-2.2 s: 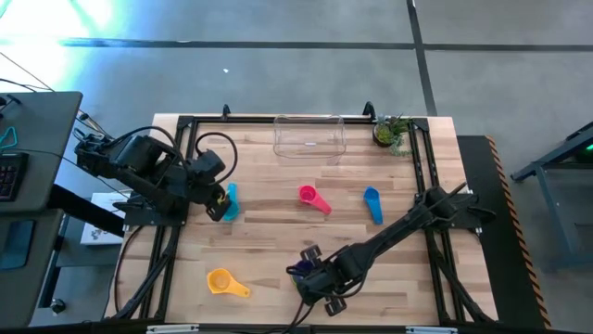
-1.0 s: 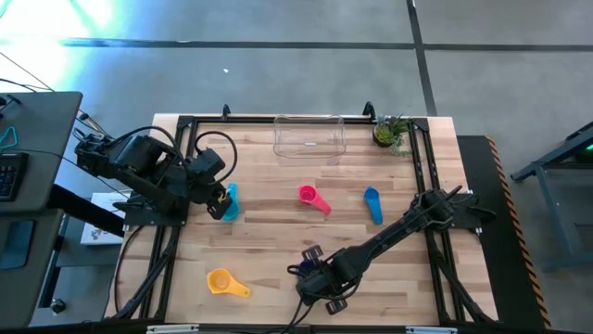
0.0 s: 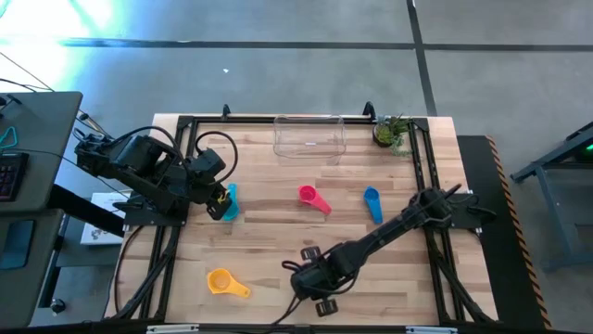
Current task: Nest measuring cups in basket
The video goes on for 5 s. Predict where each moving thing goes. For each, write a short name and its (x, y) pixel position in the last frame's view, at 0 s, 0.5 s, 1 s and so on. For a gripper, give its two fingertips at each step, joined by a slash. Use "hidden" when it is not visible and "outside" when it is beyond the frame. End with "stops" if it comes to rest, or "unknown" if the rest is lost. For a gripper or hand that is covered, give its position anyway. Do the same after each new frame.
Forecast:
robot's left gripper: (226, 191)/(229, 194) (226, 192)/(228, 194) (227, 194)/(229, 196) (227, 200)/(229, 203) (228, 200)/(230, 203) (228, 200)/(230, 203) (228, 216)/(229, 219) (250, 261)/(251, 265) (274, 285)/(275, 288) (282, 291)/(283, 295) (287, 290)/(288, 294)
robot's right gripper: (310, 291)/(308, 283) (317, 275)/(317, 267) (335, 264)/(337, 257) (337, 275)/(339, 268) (337, 281)/(339, 274) (333, 287)/(336, 280) (334, 285)/(337, 279) (340, 285)/(343, 278) (338, 287)/(341, 279) (332, 281)/(336, 275) (331, 282)/(335, 276)

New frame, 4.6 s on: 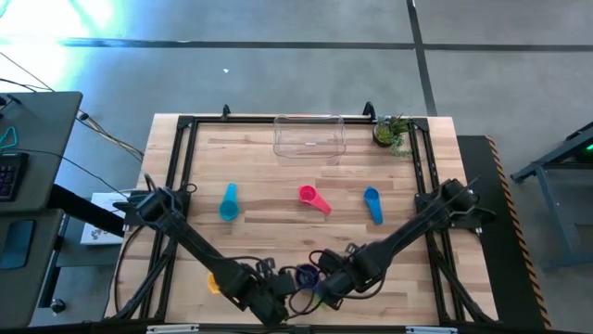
robot's left gripper: (285, 293)/(285, 297) (291, 291)/(291, 294) (296, 291)/(297, 295) (296, 290)/(296, 293) (303, 292)/(303, 296) (301, 300)/(301, 303) (306, 306)/(306, 310) (302, 305)/(302, 308) (304, 304)/(304, 307) (297, 303)/(297, 307) (296, 302)/(295, 305)
robot's right gripper: (332, 282)/(335, 275) (330, 282)/(334, 275) (330, 283)/(334, 277) (328, 286)/(332, 280) (325, 288)/(329, 282) (324, 290)/(328, 284) stops

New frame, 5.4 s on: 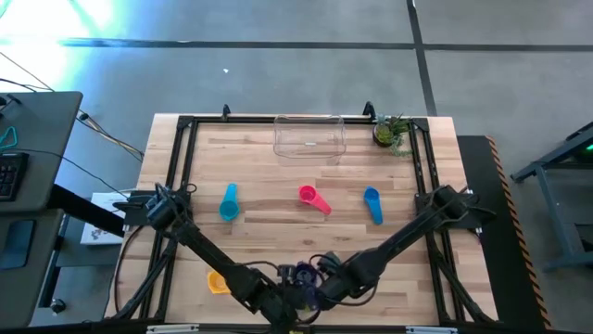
robot's left gripper: (299, 300)/(299, 304) (295, 302)/(295, 306) (300, 301)/(300, 304) (304, 299)/(304, 303) (306, 295)/(306, 298) (302, 291)/(302, 295) (284, 263)/(285, 267) (251, 253)/(252, 257) (221, 258)/(222, 262) (215, 260)/(216, 263) (214, 260)/(214, 264)
robot's right gripper: (329, 288)/(334, 283) (322, 290)/(328, 286) (321, 294)/(327, 290) (320, 293)/(326, 289) (321, 293)/(327, 289) (324, 286)/(330, 282) (323, 267)/(328, 262) (317, 251)/(321, 244) (327, 226)/(330, 219) (339, 210)/(342, 204) (338, 207)/(342, 202)

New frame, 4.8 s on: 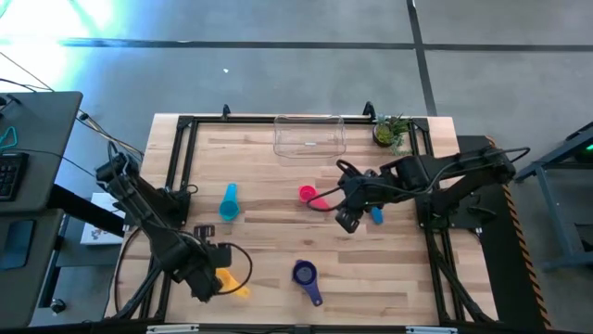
yellow measuring cup: (227, 283) (227, 283) (227, 283) (227, 283) (227, 283) (227, 283) (228, 286) (244, 281) (266, 275) (287, 272) (296, 275)
robot's left gripper: (214, 259)/(214, 262) (212, 256)/(211, 260) (216, 250)/(215, 255) (224, 260)/(223, 268) (222, 264)/(220, 272) (224, 268)/(222, 275) (223, 271)/(222, 273) (240, 273)/(240, 273) (273, 254)/(273, 254) (297, 246)/(297, 246) (301, 259)/(301, 259)
robot's right gripper: (339, 209)/(343, 203) (337, 205)/(342, 200) (337, 200)/(342, 195) (337, 200)/(342, 195) (337, 201)/(342, 196) (337, 201)/(342, 196) (337, 201)/(342, 196) (338, 209)/(344, 205) (339, 210)/(344, 207) (337, 201)/(343, 198) (337, 197)/(343, 195)

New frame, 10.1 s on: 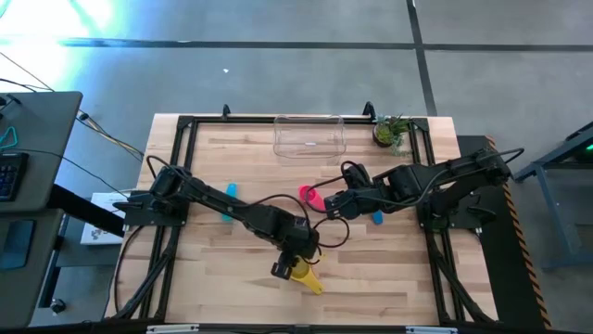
robot's left gripper: (302, 251)/(298, 261) (299, 260)/(295, 270) (300, 263)/(297, 273) (301, 260)/(298, 270) (298, 255)/(295, 265) (280, 235)/(279, 245) (252, 219)/(253, 229) (229, 211)/(232, 220) (223, 199)/(229, 205) (221, 195)/(228, 198) (215, 205)/(223, 207)
robot's right gripper: (333, 201)/(340, 199) (334, 202)/(340, 199) (334, 202)/(340, 199) (334, 202)/(340, 199) (334, 202)/(340, 199) (335, 200)/(341, 197) (336, 196)/(342, 193) (336, 190)/(342, 187) (336, 184)/(341, 180) (337, 175)/(341, 169) (340, 170)/(342, 164)

